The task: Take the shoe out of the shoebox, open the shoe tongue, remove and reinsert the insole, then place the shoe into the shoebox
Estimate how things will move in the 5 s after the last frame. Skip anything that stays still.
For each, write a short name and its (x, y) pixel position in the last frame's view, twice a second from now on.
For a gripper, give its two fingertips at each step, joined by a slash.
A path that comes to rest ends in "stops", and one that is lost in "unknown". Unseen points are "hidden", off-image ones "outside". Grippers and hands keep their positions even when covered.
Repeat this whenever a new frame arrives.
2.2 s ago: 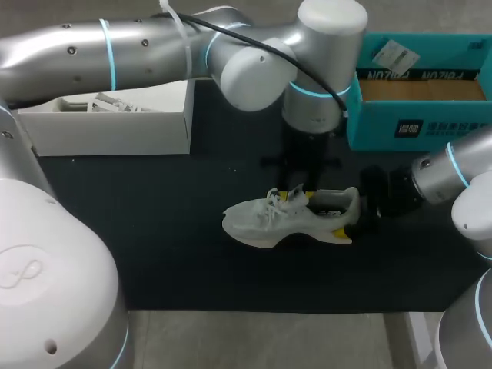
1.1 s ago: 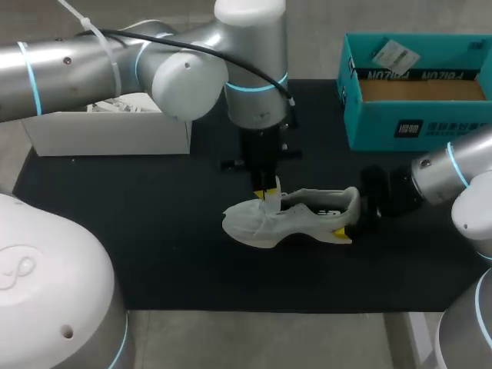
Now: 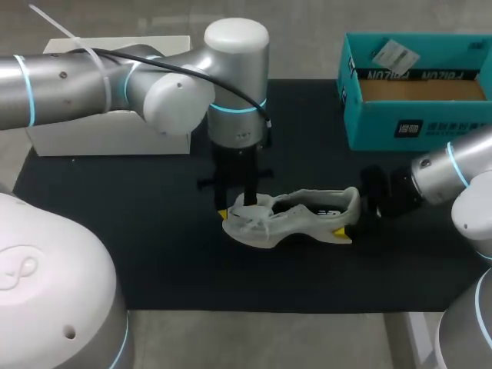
robot's left gripper: (227, 217)/(244, 214) (233, 199)/(271, 194) (244, 169)/(282, 175) (262, 153)/(291, 170) (274, 146)/(283, 173) (291, 154)/(285, 179) (293, 171)/(292, 173) (305, 171)/(305, 171) (319, 193)/(319, 193) (316, 212)/(316, 212) (312, 214)/(312, 214)

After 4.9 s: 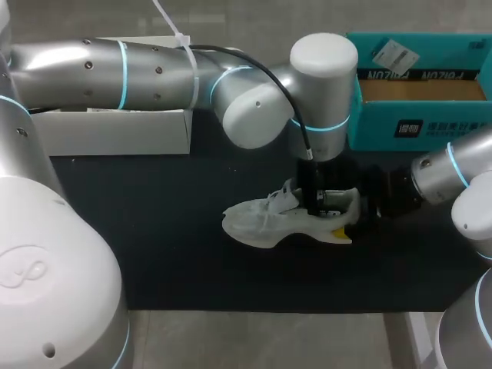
blue and black insole: (292, 218) (292, 218) (292, 219) (292, 220) (294, 219) (294, 216) (294, 215) (295, 214) (306, 202) (316, 190) (333, 163)
robot's left gripper: (310, 216)/(310, 216) (315, 215)/(315, 215) (302, 226)/(302, 226) (306, 224)/(305, 232) (311, 214)/(311, 232) (309, 213)/(310, 224) (310, 218)/(311, 219) (308, 211)/(308, 211) (305, 199)/(305, 199) (318, 179)/(318, 179) (343, 153)/(343, 153)

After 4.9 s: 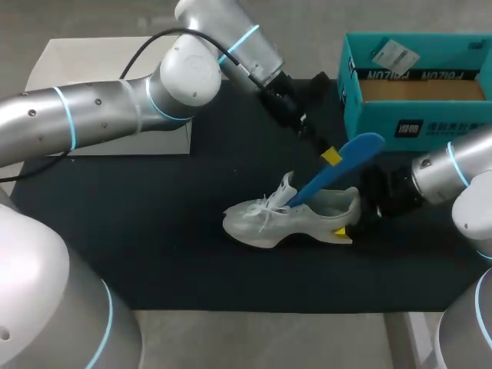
blue and black insole: (327, 177) (354, 108) (352, 105) (352, 105) (356, 104) (346, 115) (339, 126) (336, 137) (314, 141) (306, 142) (301, 143)
robot's left gripper: (337, 162)/(337, 162) (357, 89)/(357, 89) (356, 85)/(356, 85) (356, 85)/(356, 85) (357, 81)/(357, 81) (341, 90)/(341, 90) (327, 98)/(327, 98) (323, 104)/(323, 104) (301, 110)/(301, 110) (291, 114)/(291, 114) (285, 112)/(285, 112)
robot's right gripper: (336, 235)/(336, 209) (336, 235)/(336, 209) (336, 235)/(336, 209) (336, 235)/(336, 209) (336, 235)/(336, 209) (336, 235)/(336, 209) (336, 235)/(336, 209) (337, 237)/(338, 209) (342, 232)/(343, 205) (343, 219)/(348, 192) (345, 220)/(352, 189)

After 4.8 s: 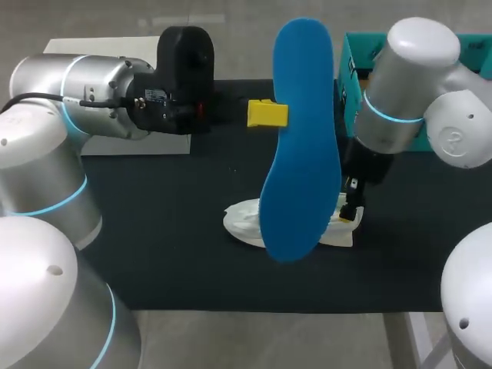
white sneaker: (293, 218) (293, 218) (293, 218) (293, 218) (293, 218) (293, 218) (293, 217) (296, 202) (298, 174) (292, 166) (286, 173)
robot's right gripper: (345, 222)/(351, 191) (348, 217)/(354, 185) (349, 215)/(355, 183) (349, 215)/(355, 183) (350, 212)/(355, 180) (331, 200)/(335, 169) (306, 204)/(307, 178) (303, 194)/(303, 191) (320, 160)/(321, 159) (299, 154)/(300, 153) (293, 168)/(295, 168)

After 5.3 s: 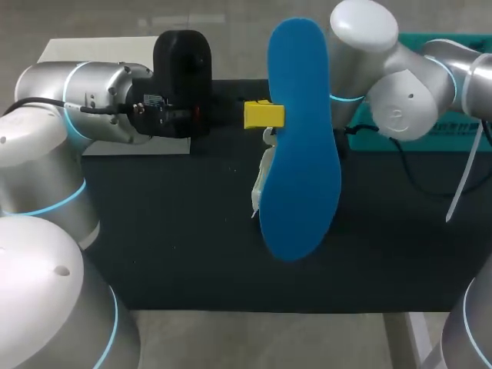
robot's left gripper: (284, 114)/(284, 114) (284, 114)/(284, 114) (284, 114)/(284, 114) (284, 114)/(284, 114) (284, 114)/(284, 114) (284, 114)/(284, 114) (284, 114)/(284, 114) (284, 114)/(284, 114) (284, 114)/(284, 114) (284, 114)/(284, 114) (282, 130)/(282, 130)
robot's right gripper: (293, 170)/(295, 170) (297, 170)/(299, 170) (294, 172)/(296, 173) (289, 177)/(295, 178) (274, 161)/(305, 165) (278, 160)/(312, 166) (287, 113)/(315, 133) (314, 71)/(330, 107) (329, 59)/(338, 95) (339, 53)/(339, 90) (338, 55)/(339, 92)

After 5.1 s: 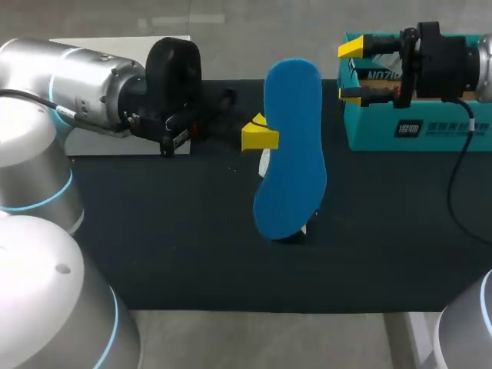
blue and black insole: (291, 150) (292, 135) (292, 127) (290, 127) (292, 127) (303, 124) (309, 119) (310, 132) (301, 139) (296, 134) (293, 129)
robot's left gripper: (278, 136)/(278, 136) (269, 135)/(269, 135) (278, 122)/(278, 122) (272, 130)/(272, 130) (274, 136)/(274, 136) (287, 137)/(287, 137) (296, 126)/(296, 126) (293, 114)/(278, 132) (289, 72)/(251, 98) (294, 66)/(246, 81) (304, 66)/(252, 66)
robot's right gripper: (338, 55)/(339, 92) (338, 55)/(339, 92) (338, 55)/(339, 92) (339, 55)/(339, 92) (334, 56)/(335, 92) (322, 65)/(324, 98) (318, 86)/(318, 93) (316, 101)/(317, 103) (306, 110)/(307, 112) (302, 104)/(302, 106) (301, 100)/(302, 102)

